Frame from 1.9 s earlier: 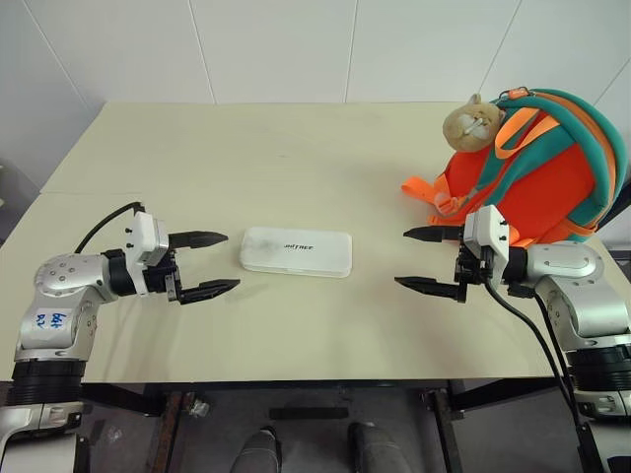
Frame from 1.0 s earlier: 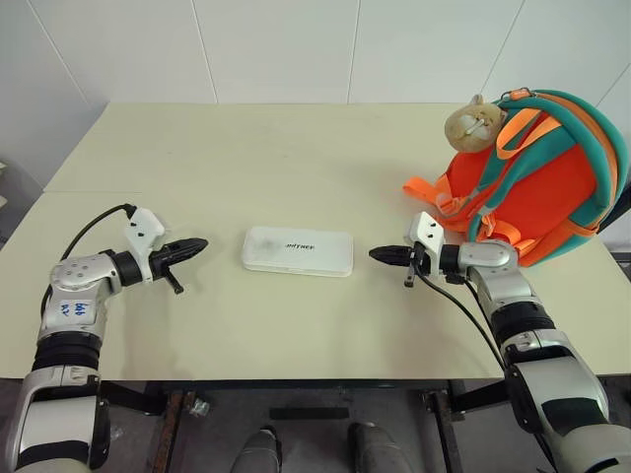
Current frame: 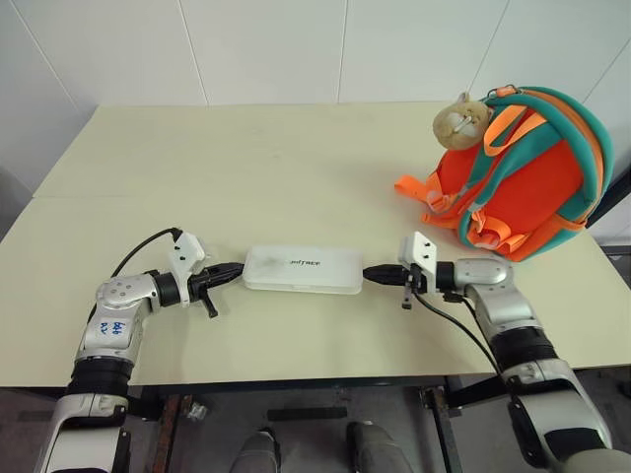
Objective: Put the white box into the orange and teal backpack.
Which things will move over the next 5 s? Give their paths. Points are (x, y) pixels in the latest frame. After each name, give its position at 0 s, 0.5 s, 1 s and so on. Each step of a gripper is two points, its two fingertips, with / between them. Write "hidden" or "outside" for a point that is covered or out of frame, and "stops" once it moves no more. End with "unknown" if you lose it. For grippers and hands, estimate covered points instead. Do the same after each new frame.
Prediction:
white plastic box: (303, 269) (321, 285) (328, 292) (328, 292) (328, 292) (328, 292) (324, 285) (328, 285) (307, 282) (294, 278) (282, 275)
left gripper: (245, 265)/(245, 268) (259, 285)/(259, 287) (252, 298)/(255, 306) (239, 274)/(251, 293) (254, 282)/(267, 292) (269, 286)/(285, 288) (284, 281)/(301, 281) (295, 283)/(306, 285) (276, 282)/(285, 283) (266, 280)/(273, 281) (257, 280)/(263, 281)
right gripper: (362, 272)/(362, 274) (379, 284)/(379, 286) (408, 277)/(404, 296) (424, 269)/(418, 303) (404, 274)/(401, 311) (387, 274)/(383, 311) (384, 274)/(380, 313) (386, 278)/(382, 317) (436, 246)/(417, 279) (472, 190)/(452, 207) (471, 169)/(455, 177)

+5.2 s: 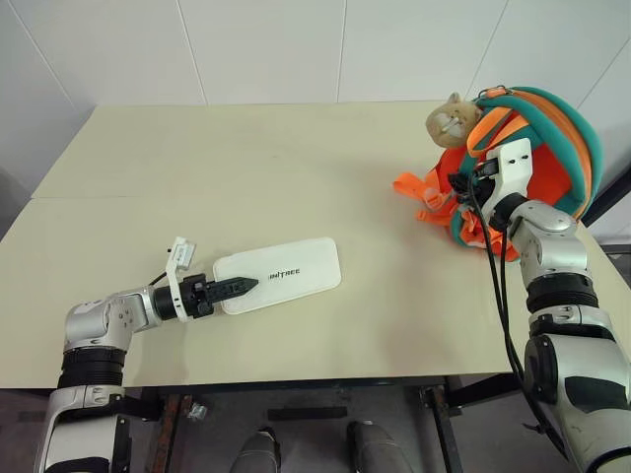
white plastic box: (277, 275) (247, 249) (223, 224) (239, 212) (281, 215) (342, 205) (383, 204) hidden hidden hidden hidden
orange and teal backpack: (515, 172) (460, 184) (400, 221) (402, 231) (406, 229) (402, 228) (398, 229) (390, 233) stops
tan plush zipper charm: (454, 123) (388, 162) (347, 221) (350, 235) (347, 233) (340, 229) (330, 229) (309, 235) (322, 233) (332, 240) (333, 235)
left gripper: (252, 281)/(258, 282) (226, 260)/(231, 258) (204, 239)/(208, 237) (212, 229)/(217, 230) (247, 220)/(255, 235) (309, 206)/(311, 229) (347, 201)/(347, 228) (317, 197)/(313, 246) (310, 200)/(297, 260) (324, 210)/(317, 276) (332, 212)/(331, 266)
right gripper: (463, 170)/(449, 177) (386, 195)/(377, 200) (380, 265)/(373, 273) (387, 290)/(382, 298) (384, 285)/(379, 293) (376, 283)/(371, 290) (371, 282)/(366, 289) stops

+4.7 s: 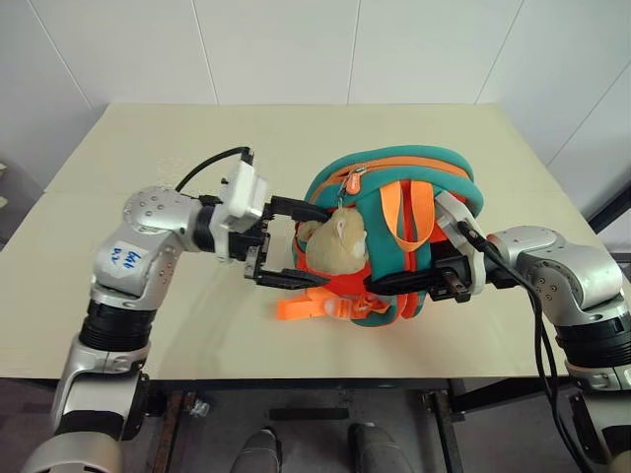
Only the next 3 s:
orange and teal backpack: (386, 232) (385, 231) (382, 228) (370, 227) (367, 228) (371, 226) (372, 225)
tan plush zipper charm: (335, 242) (332, 230) (296, 201) (255, 219) (257, 259) (267, 259) (267, 252)
left gripper: (331, 215)/(329, 282) (333, 211)/(331, 256) (293, 187)/(294, 218) (248, 207)/(251, 231) (249, 246)/(257, 268) (252, 258)/(261, 292) (245, 255)/(253, 297)
right gripper: (371, 281)/(366, 287) (369, 281)/(364, 287) (367, 280)/(362, 286) (365, 282)/(360, 288) (364, 279)/(360, 284) (399, 258)/(389, 282) (436, 242)/(424, 280)

